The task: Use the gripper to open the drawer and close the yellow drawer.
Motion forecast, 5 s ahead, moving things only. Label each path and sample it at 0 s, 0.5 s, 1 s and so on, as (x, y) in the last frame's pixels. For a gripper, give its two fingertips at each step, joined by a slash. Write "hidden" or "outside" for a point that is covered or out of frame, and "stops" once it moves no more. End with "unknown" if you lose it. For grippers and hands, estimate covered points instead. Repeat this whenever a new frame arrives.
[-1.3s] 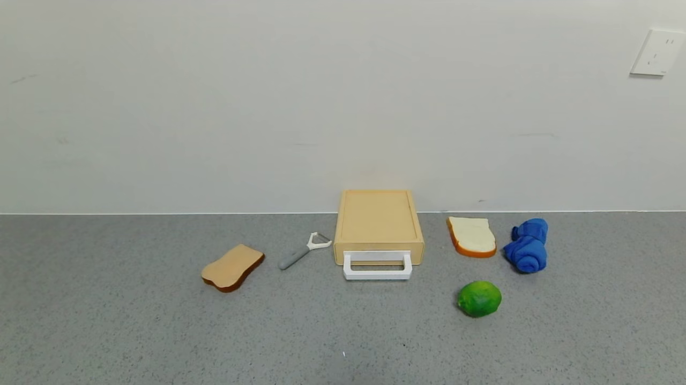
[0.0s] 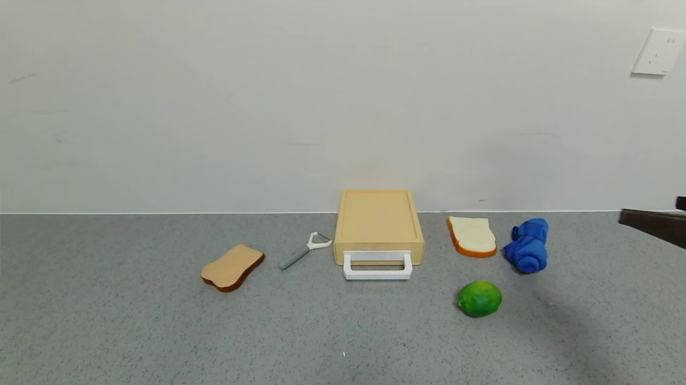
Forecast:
yellow drawer with white handle: (378, 234) (378, 234) (378, 234) (378, 234) (378, 234) (378, 234) (378, 234) (378, 234) (378, 235) (379, 243) (379, 251)
robot's right gripper: (633, 225)/outside (500, 203)/(545, 194) (430, 235)/(469, 222) (391, 267)/(425, 244) (373, 285)/(402, 256) (357, 293)/(385, 264) (353, 293)/(381, 265) (352, 296)/(380, 267) (351, 301)/(381, 273) (353, 313)/(384, 284) (351, 325)/(385, 295)

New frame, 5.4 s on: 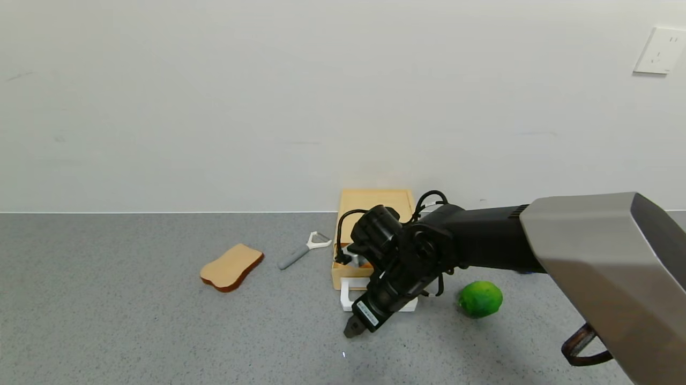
yellow drawer with white handle: (379, 257) (380, 268) (381, 279) (382, 288) (382, 292) stops
robot's right gripper: (349, 336)/(385, 306) (350, 352)/(388, 320) (348, 371)/(390, 336) (348, 382)/(391, 345) (346, 384)/(391, 346) (352, 344)/(400, 308) (426, 250)/(473, 237) (472, 226)/(518, 221) (477, 224)/(524, 220) (459, 231)/(509, 223) (400, 266)/(460, 259)

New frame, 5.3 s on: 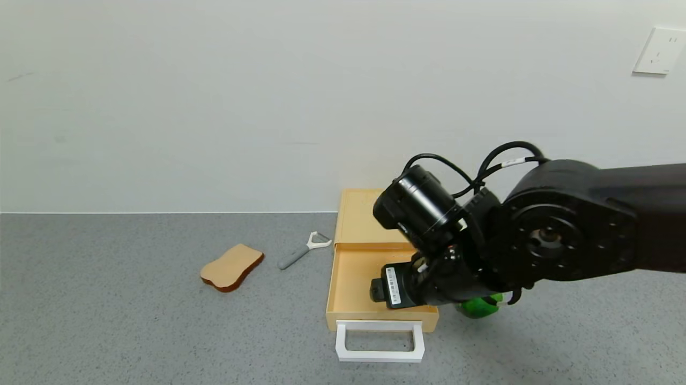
yellow drawer with white handle: (382, 295) (382, 295) (382, 295) (382, 294) (382, 288) (381, 277) (381, 268) (380, 256) (379, 244) (379, 237) (378, 234)
robot's right gripper: (375, 298)/(435, 290) (361, 327)/(419, 319) (354, 331)/(411, 325) (354, 329)/(409, 325) (356, 318)/(409, 314) (354, 305)/(405, 304) (352, 294)/(402, 293) (350, 281)/(397, 278) (350, 269)/(394, 266) (349, 260)/(391, 256) (348, 258)/(390, 253)

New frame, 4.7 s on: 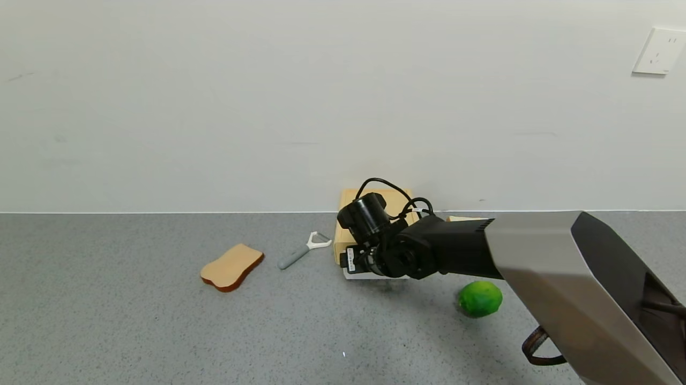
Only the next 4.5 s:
robot's right gripper: (349, 258)/(391, 253) (346, 258)/(390, 252) (353, 231)/(404, 218) (438, 213)/(489, 190) (576, 233)/(631, 210) outside outside outside outside outside

